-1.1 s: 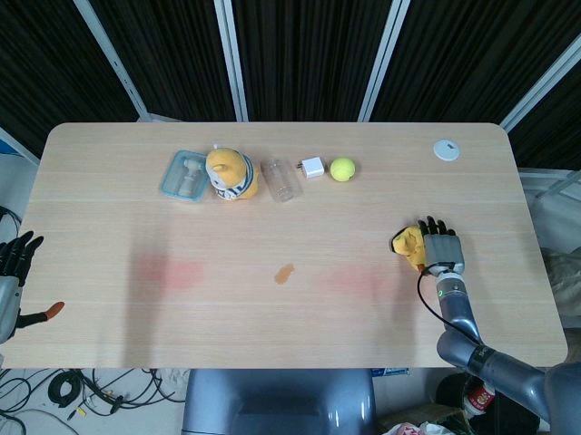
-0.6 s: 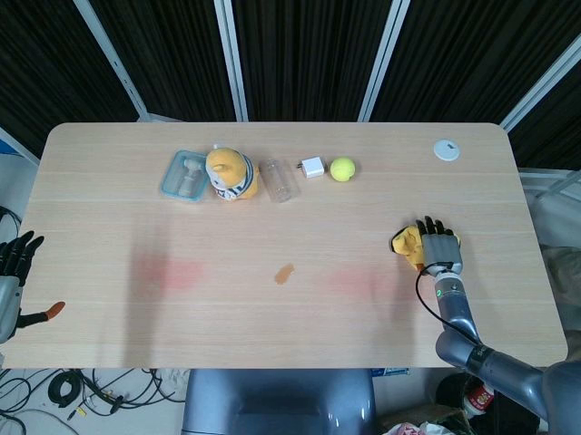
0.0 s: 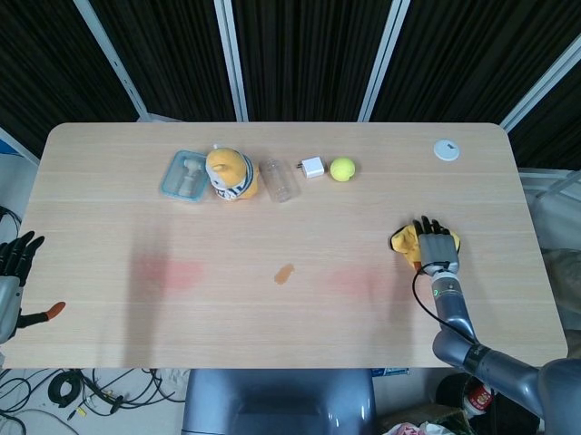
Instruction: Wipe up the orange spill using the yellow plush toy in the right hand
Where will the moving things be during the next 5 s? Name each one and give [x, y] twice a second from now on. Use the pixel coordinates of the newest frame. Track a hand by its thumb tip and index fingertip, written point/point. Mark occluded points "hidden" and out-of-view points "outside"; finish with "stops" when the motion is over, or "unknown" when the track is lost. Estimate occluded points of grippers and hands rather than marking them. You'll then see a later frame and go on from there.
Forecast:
yellow plush cloth: [424, 247] [415, 252] [373, 267] [315, 280] [288, 280] [308, 271] [307, 278] [285, 292] [297, 280] [333, 251] [367, 235]
right robot hand: [417, 261]/[416, 221] [411, 256]/[409, 231] [371, 266]/[366, 245] [315, 282]/[306, 260] [289, 284]/[279, 262] [308, 274]/[300, 252] [301, 283]/[293, 261] [275, 298]/[266, 276] [289, 282]/[281, 260] [328, 252]/[322, 229] [364, 237]/[361, 212]

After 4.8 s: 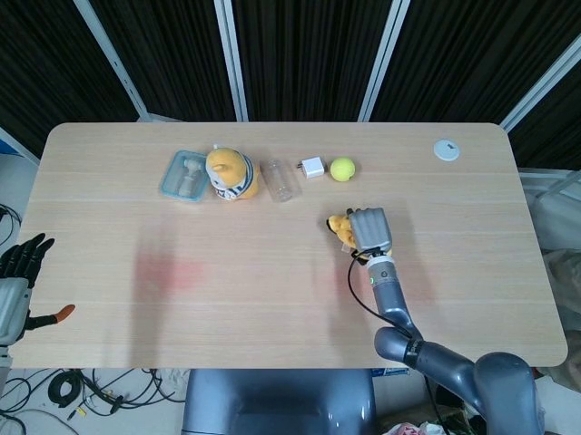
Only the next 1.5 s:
yellow plush cloth: [357, 233] [383, 238] [385, 250] [386, 252]
right robot hand: [353, 236]/[350, 211] [381, 239]/[378, 214] [401, 251]/[398, 202] [440, 260]/[438, 208]

